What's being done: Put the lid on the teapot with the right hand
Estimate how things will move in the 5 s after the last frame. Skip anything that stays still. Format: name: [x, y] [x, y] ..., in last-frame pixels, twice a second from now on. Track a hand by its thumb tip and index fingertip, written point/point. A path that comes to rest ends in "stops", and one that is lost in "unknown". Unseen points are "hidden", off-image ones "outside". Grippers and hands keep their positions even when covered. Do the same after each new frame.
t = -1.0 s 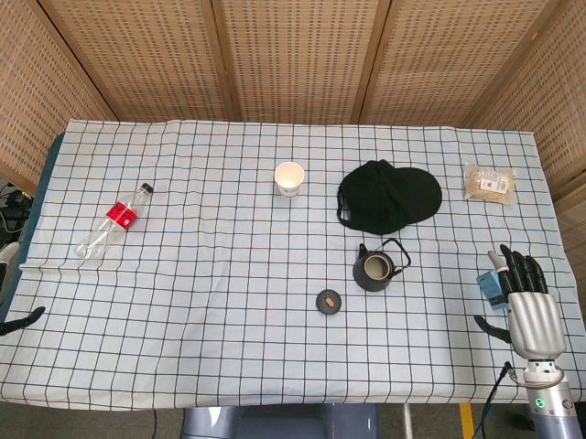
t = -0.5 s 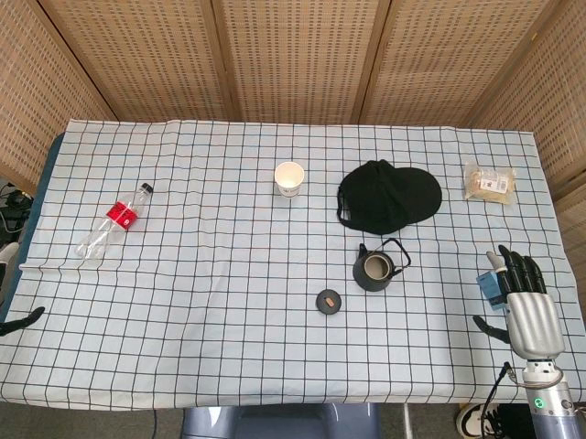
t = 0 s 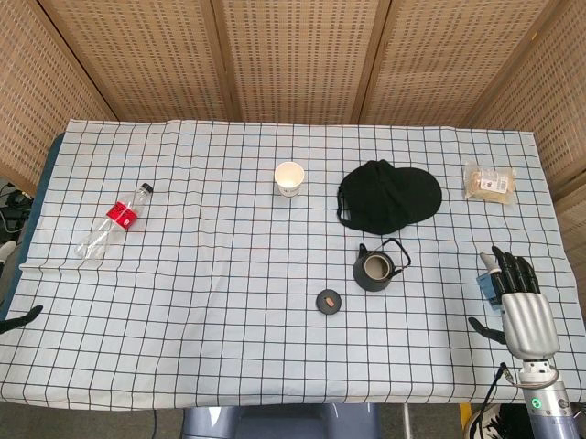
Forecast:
left robot hand: [42, 306]/[15, 242] [43, 307]/[16, 243] [46, 308]/[20, 244] [48, 308]/[24, 244] [50, 307]/[25, 243] [51, 307]/[27, 243] [53, 308]/[30, 244] [54, 308]/[32, 244] [57, 310]/[36, 245] stops
right robot hand: [469, 318]/[481, 254] [438, 323]/[433, 271] [383, 329]/[375, 285] [349, 328]/[335, 286] [331, 325]/[316, 286] [322, 322]/[309, 287] [322, 317]/[310, 286] [328, 313]/[316, 285] [330, 308]/[318, 282] [334, 305]/[325, 279] [333, 302]/[323, 277]

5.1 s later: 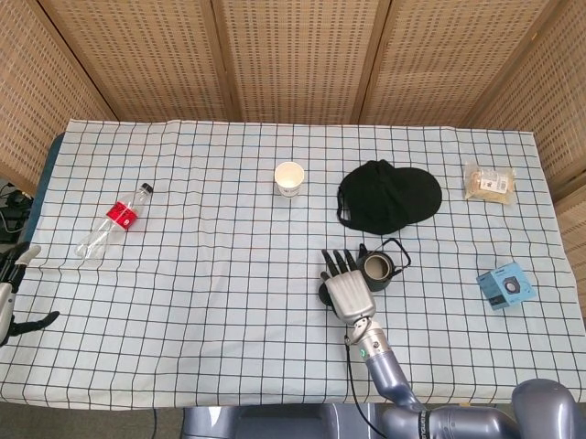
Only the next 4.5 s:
round black teapot lid: [331, 293] [341, 276] [360, 262] [373, 263] [376, 265] stops
right robot hand: [332, 302]/[322, 276] [343, 286]/[334, 259] [362, 272]/[354, 244] [374, 272]/[367, 244] [379, 275]/[374, 245] [378, 276]/[370, 246] [381, 281]/[371, 258] [380, 282]/[370, 262] [383, 288]/[376, 261] [389, 297]/[385, 260]

